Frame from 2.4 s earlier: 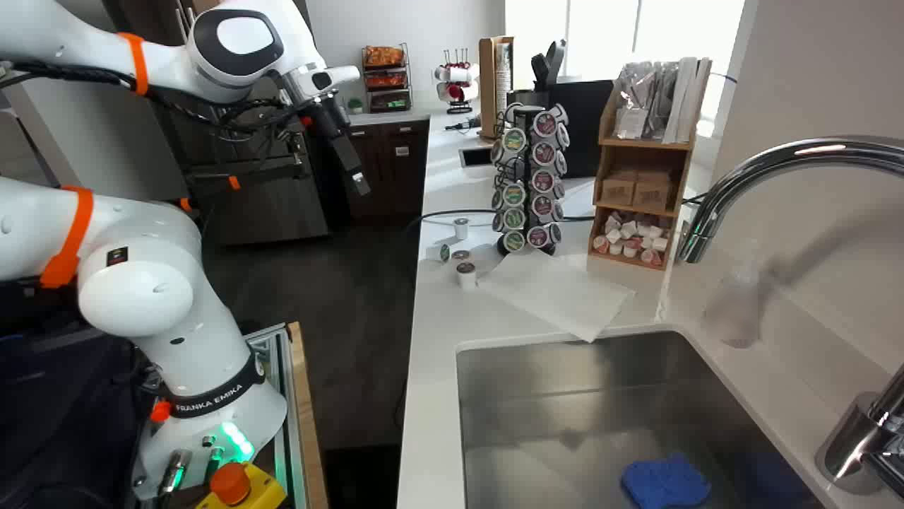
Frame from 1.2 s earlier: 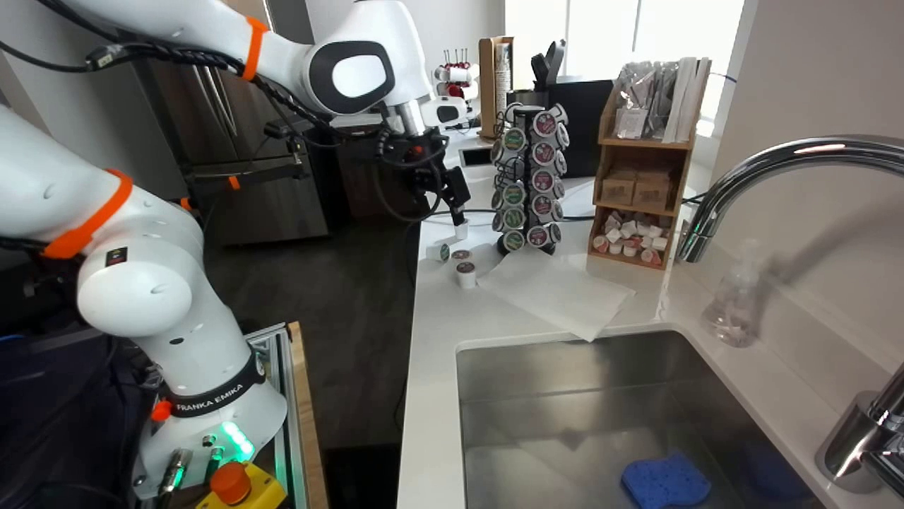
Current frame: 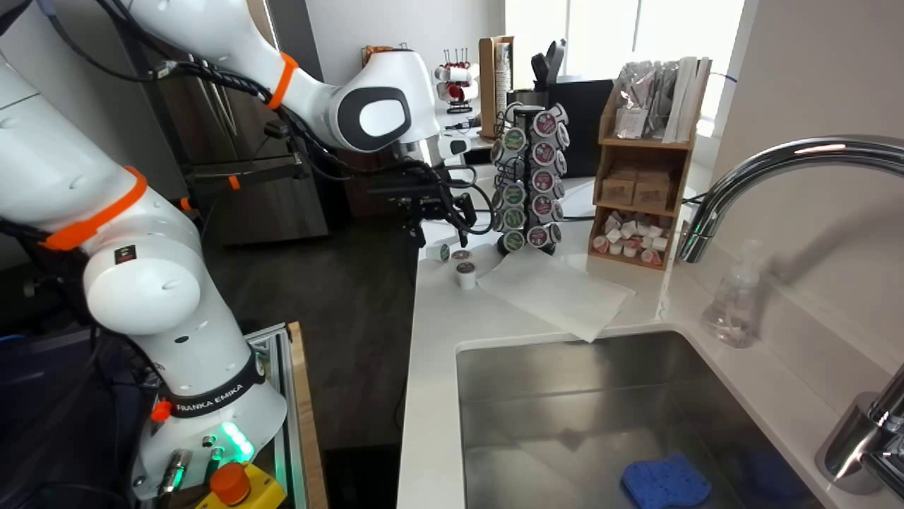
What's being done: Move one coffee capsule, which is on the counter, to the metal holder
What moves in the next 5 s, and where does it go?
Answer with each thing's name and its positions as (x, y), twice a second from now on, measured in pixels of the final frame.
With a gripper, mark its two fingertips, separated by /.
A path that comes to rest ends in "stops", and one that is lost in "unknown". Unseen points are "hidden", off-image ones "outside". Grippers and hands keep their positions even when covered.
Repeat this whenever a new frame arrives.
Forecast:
white coffee capsule with dark lid: (466, 276) (466, 276) (466, 276) (466, 276) (466, 276) (466, 276) (466, 276) (467, 273) (458, 250) (454, 200) (459, 148)
gripper: (464, 245)/(425, 246) (469, 250)/(429, 249) (481, 258)/(442, 258) (483, 264)/(445, 264) (481, 264)/(446, 263) (483, 270)/(449, 267) (482, 270)/(455, 268) (479, 268)/(458, 267) (473, 254)/(451, 251) (465, 205)/(443, 202) (474, 143)/(452, 145)

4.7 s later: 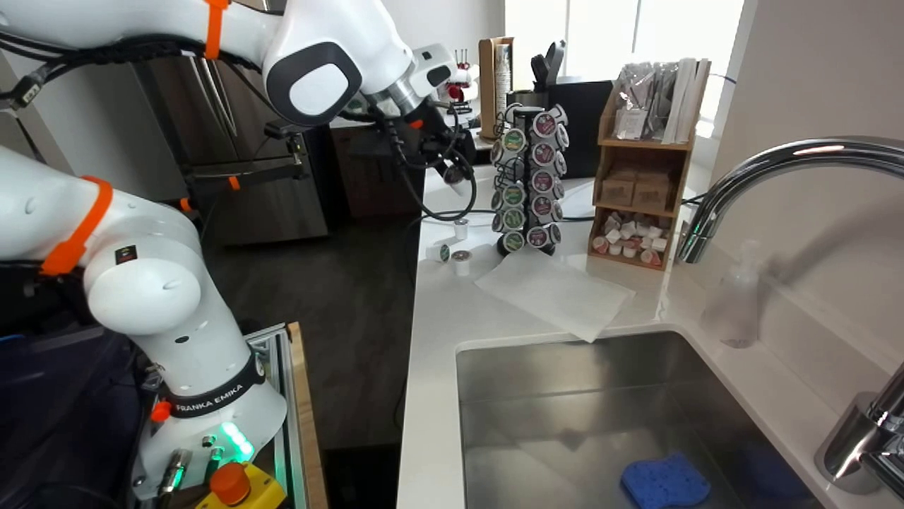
white coffee capsule with dark lid: (453, 174) (465, 152) (476, 165) (484, 172) (493, 168) (502, 165) (507, 165) stops
gripper: (470, 175)/(448, 174) (474, 132)/(454, 136) (482, 163)/(463, 159) (489, 179)/(470, 172) (501, 162)/(483, 153) (509, 160)/(491, 150) (510, 162)/(493, 152) (511, 163)/(493, 153) (513, 172)/(496, 162) (512, 170)/(495, 159) (515, 180)/(498, 167)

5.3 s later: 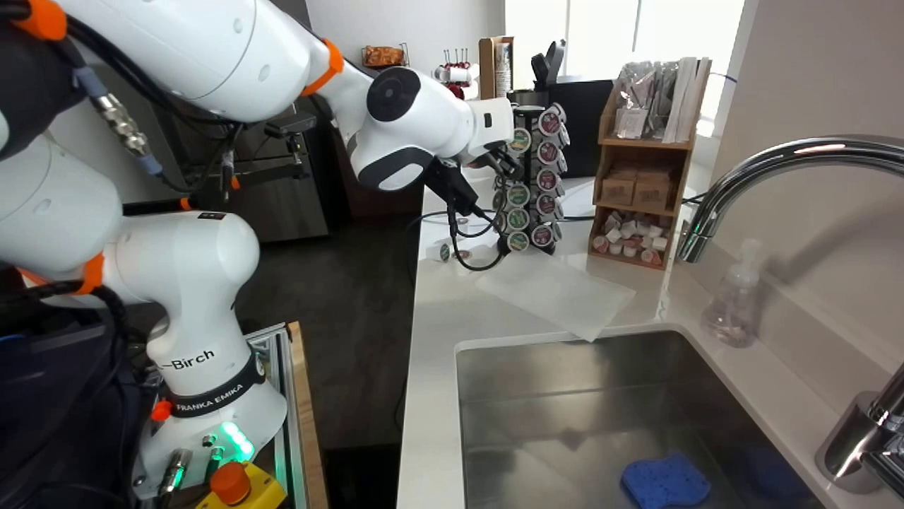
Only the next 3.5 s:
gripper: (515, 171)/(498, 159) (520, 170)/(502, 157) (519, 171)/(501, 159) (520, 172)/(503, 160) (520, 171)/(503, 161) (525, 170)/(498, 158) (516, 177)/(484, 164) (495, 179)/(459, 167)

